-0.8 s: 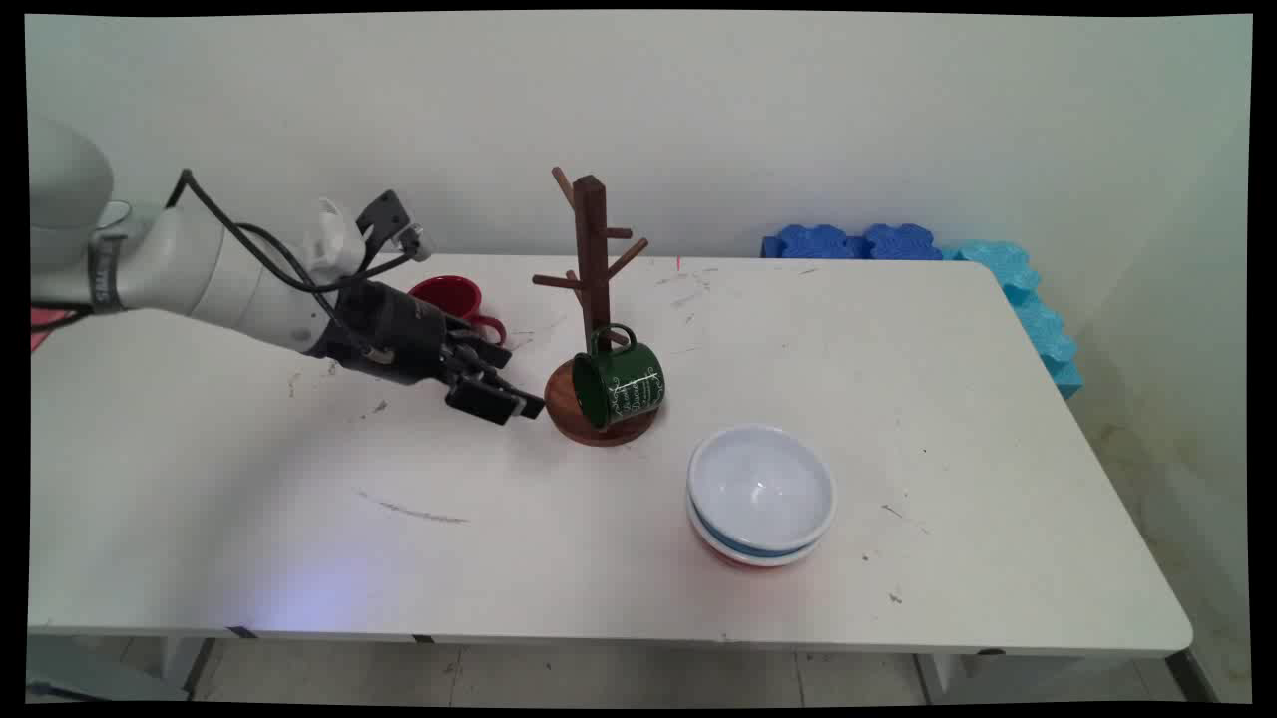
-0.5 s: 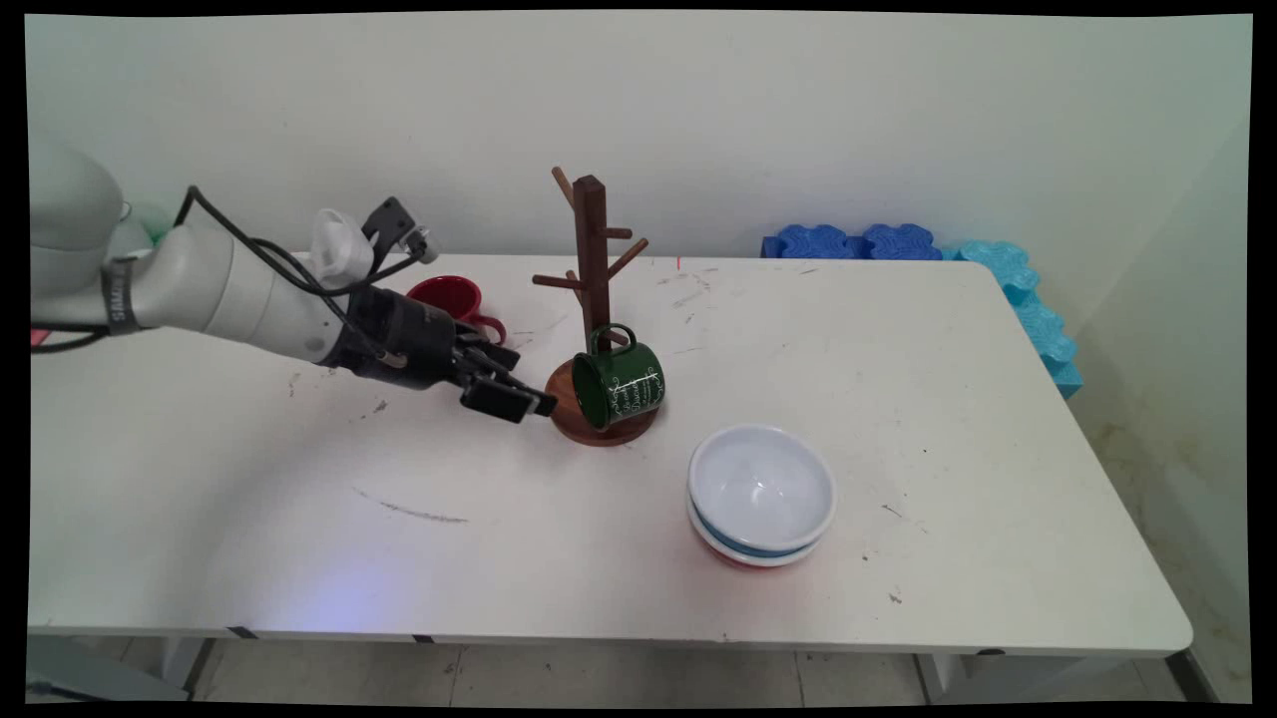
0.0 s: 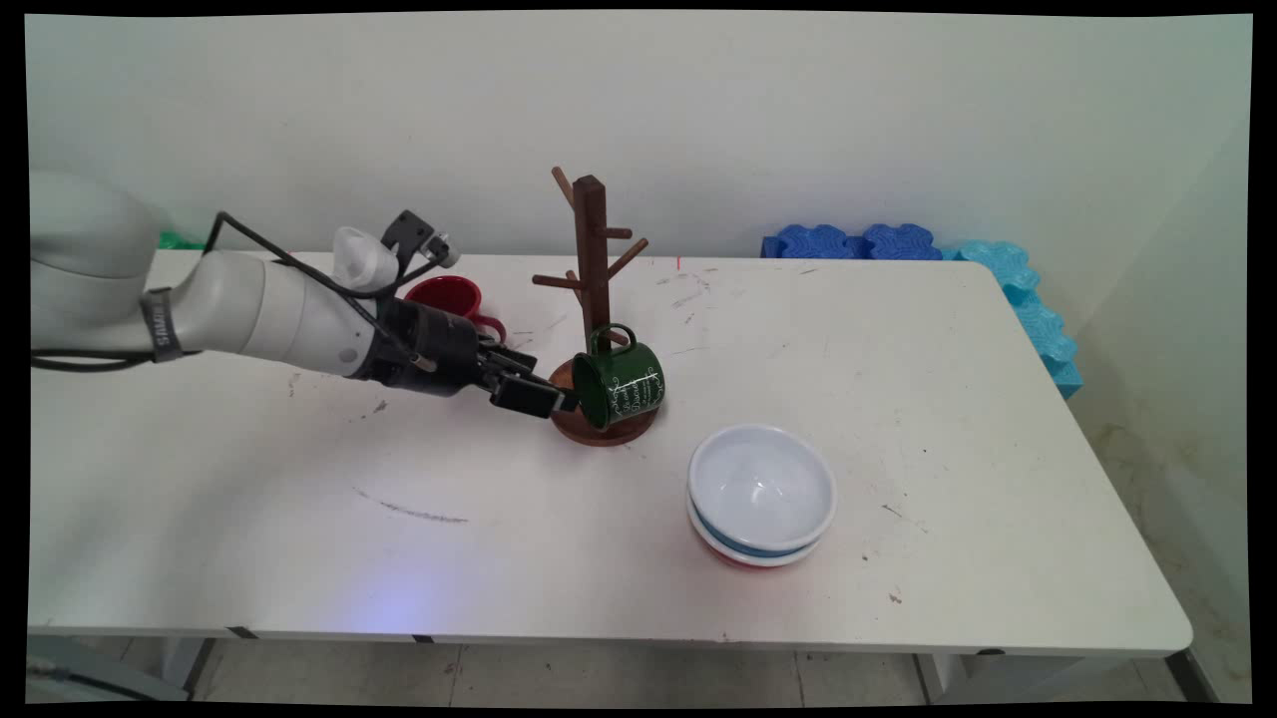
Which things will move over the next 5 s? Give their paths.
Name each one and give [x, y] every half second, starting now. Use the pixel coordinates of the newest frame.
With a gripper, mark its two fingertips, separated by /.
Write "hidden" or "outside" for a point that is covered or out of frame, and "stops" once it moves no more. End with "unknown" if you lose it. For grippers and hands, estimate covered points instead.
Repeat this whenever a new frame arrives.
green mug: [619, 381] [619, 381] [619, 381] [619, 381] [619, 381] [619, 381] [618, 378] [612, 372] [602, 366] [593, 362] [583, 359]
black robot gripper: [577, 403]/[537, 363] [594, 409]/[554, 372] [610, 414]/[570, 379] [620, 411]/[580, 378] [630, 408]/[590, 377] [638, 406]/[600, 378] [630, 398]/[618, 387] [622, 395]/[614, 385] [611, 389]/[603, 379] [601, 387]/[593, 377] [591, 387]/[583, 377]

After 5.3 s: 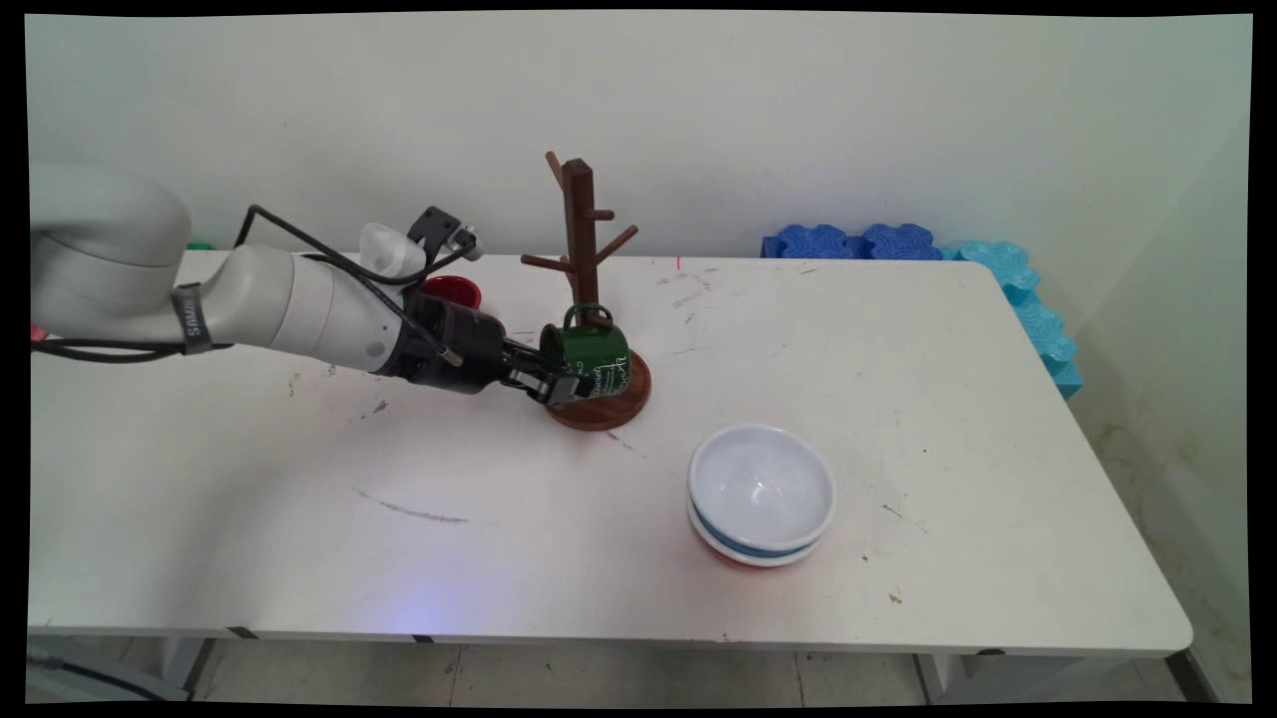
green mug: [587, 359] [591, 365] [578, 366] [556, 365] [534, 363] [504, 359] [472, 358] [441, 363] [416, 367] [404, 371] [404, 373]
black robot gripper: [593, 389]/[585, 379] [594, 396]/[587, 386] [577, 398]/[572, 388] [551, 398]/[547, 388] [524, 397]/[522, 387] [489, 392]/[490, 382] [451, 390]/[453, 380] [415, 393]/[419, 383] [387, 397]/[392, 387] stops

